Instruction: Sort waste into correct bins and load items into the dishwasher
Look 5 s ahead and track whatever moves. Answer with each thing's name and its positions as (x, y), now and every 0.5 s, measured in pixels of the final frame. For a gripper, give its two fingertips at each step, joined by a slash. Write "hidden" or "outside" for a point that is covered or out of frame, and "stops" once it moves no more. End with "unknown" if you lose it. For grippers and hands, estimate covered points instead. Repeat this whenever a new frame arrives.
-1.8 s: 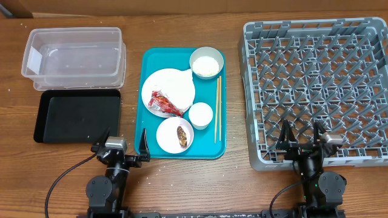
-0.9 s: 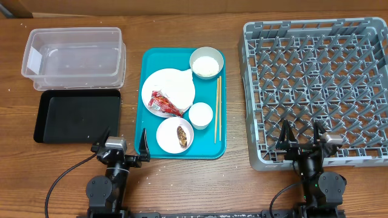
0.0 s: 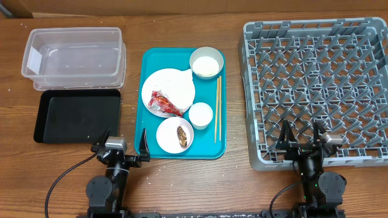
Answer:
red wrapper: (164, 104) (164, 104) (164, 104) (164, 104) (164, 104) (164, 104) (164, 105) (163, 103) (156, 95) (124, 74) (81, 67)
white napkin: (176, 87) (176, 87) (176, 87) (176, 87) (176, 87) (176, 87) (177, 87) (176, 86) (168, 78) (135, 51) (85, 46)
robot's left gripper: (111, 127)/(143, 129) (112, 126)/(144, 129) (115, 126)/(147, 130) (107, 97)/(142, 101) (136, 65)/(168, 72) (149, 79)/(177, 77) (153, 99)/(176, 87) (164, 96)/(165, 95) (164, 69)/(164, 69) (115, 50)/(115, 50) (70, 49)/(70, 49)
robot's right gripper: (285, 121)/(315, 122) (285, 121)/(314, 122) (279, 124)/(308, 123) (290, 117)/(324, 116) (288, 106)/(322, 108) (282, 106)/(314, 107) (281, 108)/(312, 110) (278, 108)/(309, 110) (278, 107)/(309, 109) (278, 106)/(309, 109) (275, 106)/(304, 109)

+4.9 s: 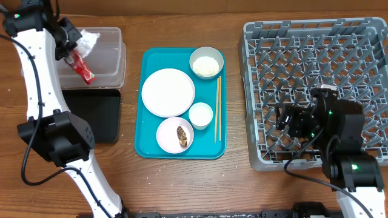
red wrapper: (80, 67) (85, 70) (90, 73) (95, 75) stops
white napkin: (85, 44) (85, 52) (85, 59) (85, 65) stops
white cup: (201, 116) (201, 116) (201, 116) (201, 116) (201, 116) (200, 113) (205, 103) (214, 88) (221, 80) (223, 78) (230, 77)
robot's left gripper: (71, 47)/(72, 47) (79, 67)/(84, 62) (64, 63)/(85, 44) (120, 60)/(145, 55) (175, 94)/(194, 97) (188, 105)/(195, 107) (194, 109)/(194, 109) (204, 88)/(204, 88) (216, 82)/(216, 82) (218, 81)/(218, 81) (219, 82)/(220, 81)
robot's right gripper: (276, 106)/(306, 109) (271, 108)/(299, 111) (271, 105)/(299, 108) (267, 101)/(295, 102) (267, 102)/(295, 103) (267, 104)/(295, 106) (266, 105)/(293, 105) (244, 94)/(259, 83) (231, 93)/(238, 81) (229, 89)/(235, 77) (230, 88)/(234, 78)

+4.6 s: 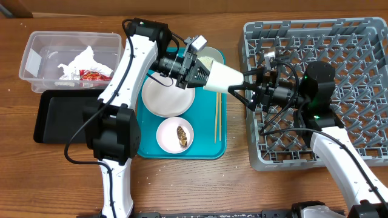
white cup: (224, 78) (231, 77) (239, 75) (246, 74) (272, 95) (277, 123) (275, 132) stops
robot's left gripper: (218, 82)/(219, 82) (220, 84)/(221, 82) (218, 85)/(221, 80) (211, 80)/(215, 76) (179, 72)/(190, 68) (157, 76)/(171, 74) (154, 74)/(168, 72) (143, 60)/(157, 58) (177, 95)/(189, 95) (192, 121)/(206, 122) (187, 128)/(197, 128)
robot's right gripper: (229, 89)/(234, 77) (229, 88)/(233, 78) (235, 86)/(239, 76) (256, 81)/(260, 76) (278, 97)/(291, 103) (276, 128)/(295, 133) (272, 118)/(300, 125) (241, 93)/(267, 95) (258, 87)/(286, 94) (272, 91)/(301, 97) (272, 91)/(302, 98)

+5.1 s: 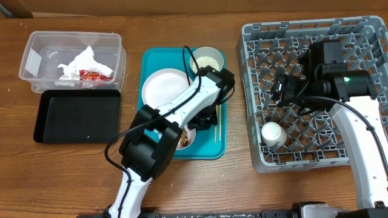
small pink bowl: (177, 133) (149, 117) (122, 102) (104, 95) (93, 93) (81, 92) (105, 98) (152, 110) (173, 124) (175, 128) (175, 128)
brown food scrap: (183, 136) (152, 121) (120, 105) (105, 107) (99, 120) (94, 133) (92, 137) stops
robot's left gripper: (190, 130)/(196, 130) (195, 125)/(195, 125) (146, 91)/(146, 91) (102, 93)/(102, 93) (76, 92)/(76, 92) (70, 88)/(70, 88) (111, 65)/(111, 65) (187, 107)/(187, 107) (185, 126)/(195, 127) (199, 84)/(216, 89) (208, 71)/(217, 83)

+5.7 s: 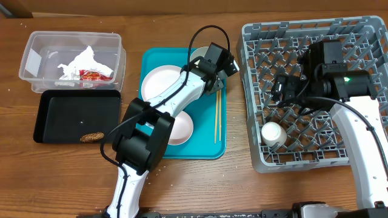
grey bowl: (206, 63) (204, 65) (199, 66) (163, 69) (129, 83) (105, 101) (78, 106) (67, 99) (69, 99) (72, 98) (101, 85)
robot's left gripper: (209, 72)/(214, 81) (210, 78)/(211, 80) (209, 78)/(209, 79) (186, 67)/(187, 67) (131, 84)/(131, 84) (113, 102)/(113, 102) (70, 96)/(70, 96) (61, 91)/(61, 91) (60, 91)/(60, 90) (58, 88)/(58, 88) (105, 77)/(105, 76)

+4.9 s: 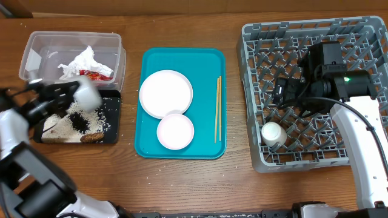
small pink bowl: (176, 131) (176, 131) (176, 131) (176, 131) (176, 131) (175, 132) (178, 131) (209, 105) (279, 17) (286, 28) (279, 34)
grey bowl: (85, 93) (161, 54) (191, 62) (208, 71) stops
robot's left gripper: (87, 82)/(87, 82) (182, 63)/(182, 63) (212, 76)/(212, 77) (204, 76)/(212, 82) (162, 65)/(173, 67) (113, 50)/(137, 46) (91, 45)/(124, 38) stops
robot's right gripper: (273, 95)/(305, 101) (273, 96)/(305, 102) (273, 95)/(304, 101) (273, 93)/(304, 99) (241, 85)/(267, 87) (184, 123)/(204, 118) (191, 133)/(192, 133) (222, 99)/(222, 99) (304, 32)/(304, 32) (299, 34)/(300, 34) (289, 42)/(289, 42)

